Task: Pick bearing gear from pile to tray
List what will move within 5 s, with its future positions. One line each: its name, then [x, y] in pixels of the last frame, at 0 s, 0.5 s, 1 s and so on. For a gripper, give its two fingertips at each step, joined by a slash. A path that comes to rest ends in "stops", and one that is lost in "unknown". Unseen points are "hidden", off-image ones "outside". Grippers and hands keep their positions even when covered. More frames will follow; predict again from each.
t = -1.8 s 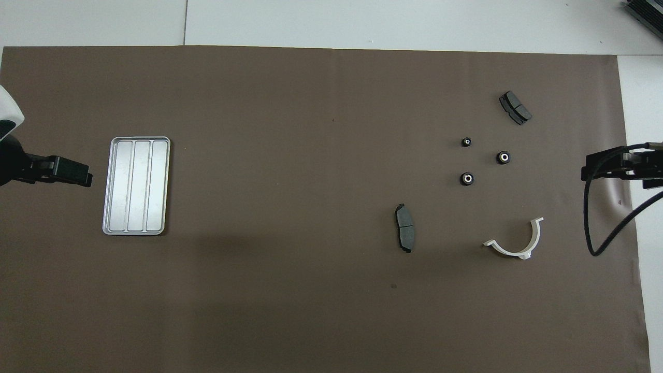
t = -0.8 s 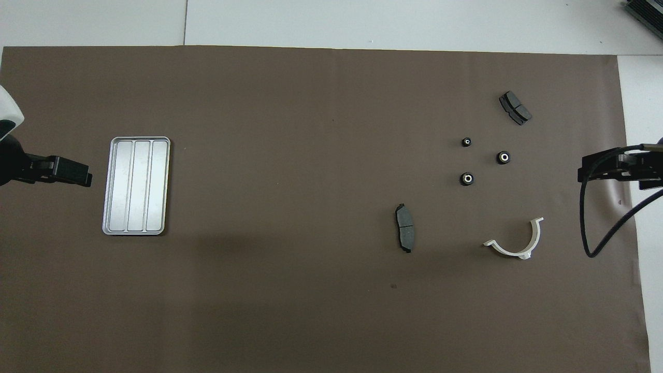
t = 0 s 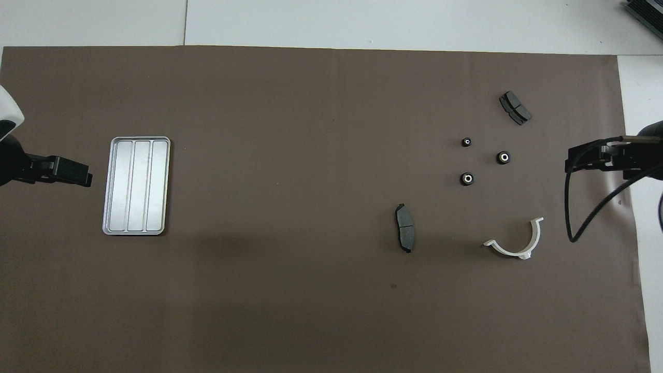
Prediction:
robot's right gripper: [625, 172]/[570, 166] [531, 129]/[490, 127] [491, 123]/[455, 123] [476, 139]/[451, 140] [478, 140]/[455, 142] [477, 141]/[460, 142] [473, 142]/[464, 142] [449, 128]/[440, 128] [348, 161]/[339, 159] [321, 171]/[312, 170] [336, 168]/[305, 162]

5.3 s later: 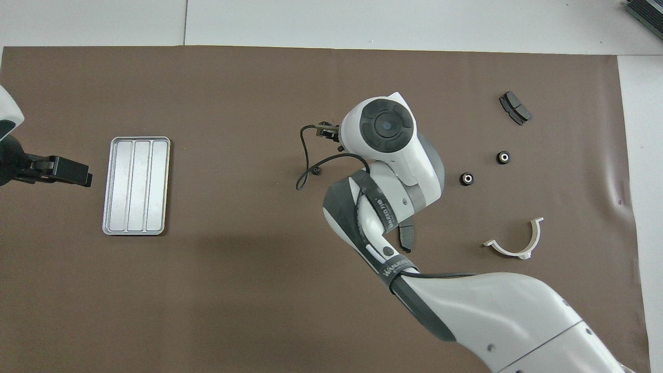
robot's left gripper: [85, 179]/[32, 176] [88, 179]/[34, 175] [152, 170]/[100, 164] [260, 166]/[215, 160] [307, 159]/[267, 154] [322, 154]/[286, 149] [326, 166]/[291, 161] [331, 167]/[297, 164] [325, 165]/[303, 163] [318, 165]/[309, 164] [299, 149]/[290, 148]
robot's right gripper: [369, 144]/[331, 136] [477, 116]/[438, 120] [522, 140]/[488, 150] [522, 154]/[491, 165] [513, 155]/[495, 161] [509, 154]/[497, 158] [508, 147]/[495, 150] [484, 142]/[470, 145] [470, 144]/[456, 145] [468, 144]/[454, 146] [435, 152]/[421, 152]

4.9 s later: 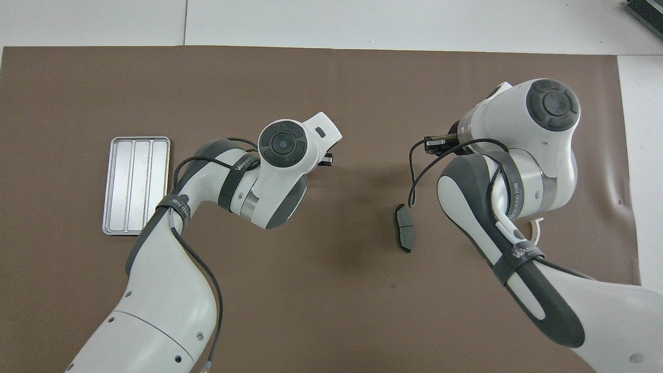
small black bearing gear: hidden [234, 131] [165, 128] [130, 158] [129, 171] [132, 178] [134, 181] hidden hidden [134, 181] [134, 181]
robot's left gripper: [311, 158]/[302, 157] [247, 127]/[237, 127] [164, 121]/[154, 121] [130, 153]/[121, 153] [135, 170]/[125, 170] [137, 170]/[123, 170] [150, 160]/[113, 158] [213, 155]/[175, 150] [295, 158]/[257, 155] [319, 159]/[283, 154] [327, 173]/[293, 167]
robot's right gripper: [448, 149]/[434, 149] [381, 164]/[366, 162] [323, 179]/[310, 177] [328, 178]/[310, 175] [372, 153]/[335, 148] [466, 139]/[427, 143] [492, 164]/[459, 177] [487, 177]/[457, 190] [482, 178]/[459, 187] stops

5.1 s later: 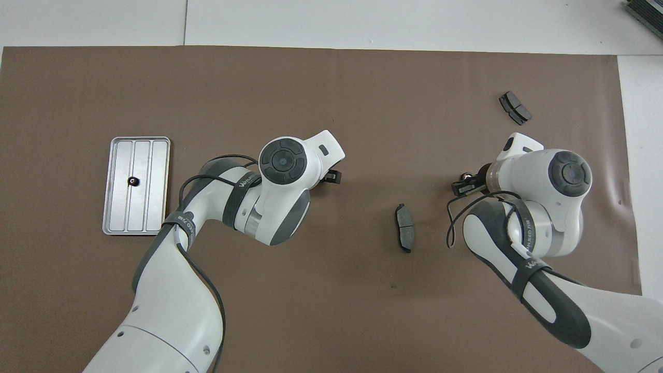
black bearing gear: hidden hidden hidden hidden [230, 141] [163, 146] [153, 159] [148, 163] [148, 163] [148, 163] hidden
black bearing gear: [467, 178] [467, 178] [465, 177] hidden hidden hidden [331, 181] stops
robot's left gripper: [328, 175]/[293, 169] [323, 175]/[298, 171] [318, 174]/[304, 172] [313, 168]/[299, 166] [249, 140]/[234, 138] [167, 142]/[153, 140] [163, 159]/[149, 157] [150, 158]/[136, 157] [156, 158]/[130, 154] [175, 147]/[138, 140] [238, 145]/[198, 138]
robot's right gripper: [478, 178]/[458, 185] [474, 177]/[463, 182] [469, 169]/[457, 173] [414, 165]/[400, 167] [353, 187]/[340, 186] [342, 183]/[325, 182] [397, 150]/[359, 148] [487, 139]/[444, 137] [605, 148]/[554, 145] [646, 173]/[587, 170] [634, 174]/[577, 171]

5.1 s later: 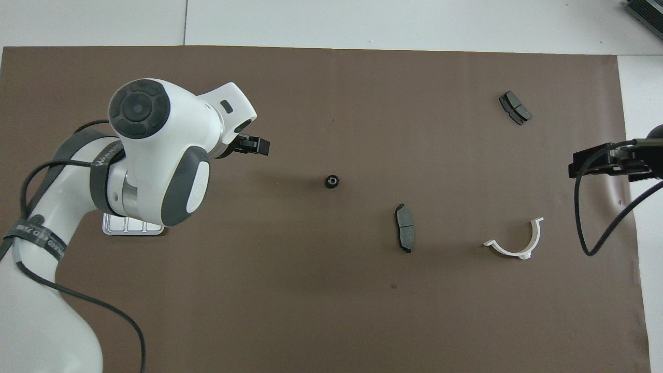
black bearing gear: [331, 181] [331, 181] [331, 181] hidden hidden hidden hidden hidden [242, 170] [176, 187] [151, 204]
robot's left gripper: [261, 147]/[221, 140] [326, 167]/[288, 162] [339, 171]/[302, 168] [345, 175]/[310, 172] [343, 176]/[309, 173] [332, 175]/[318, 174] [331, 174]/[318, 174] [314, 164]/[300, 163] [252, 161]/[237, 160] [181, 181]/[167, 179] [164, 197]/[151, 195]

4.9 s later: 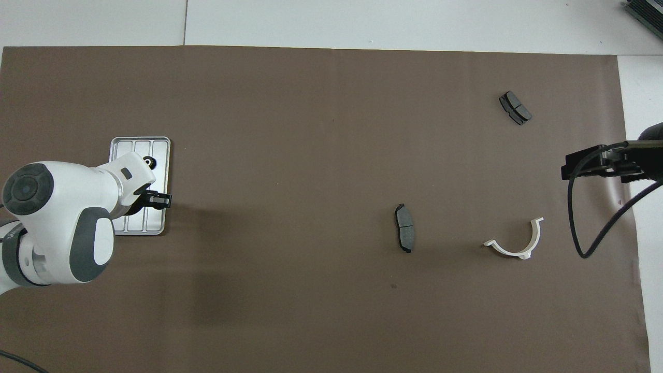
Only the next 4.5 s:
black bearing gear: [155, 204] [144, 205] stops
robot's left gripper: [167, 196]/[153, 195] [146, 196]/[132, 196] [146, 201]/[133, 200] [152, 201]/[125, 199] [150, 189]/[112, 186] [122, 168]/[78, 164] [76, 157]/[24, 151] [76, 159]/[24, 153] [68, 154]/[13, 148] [48, 159]/outside

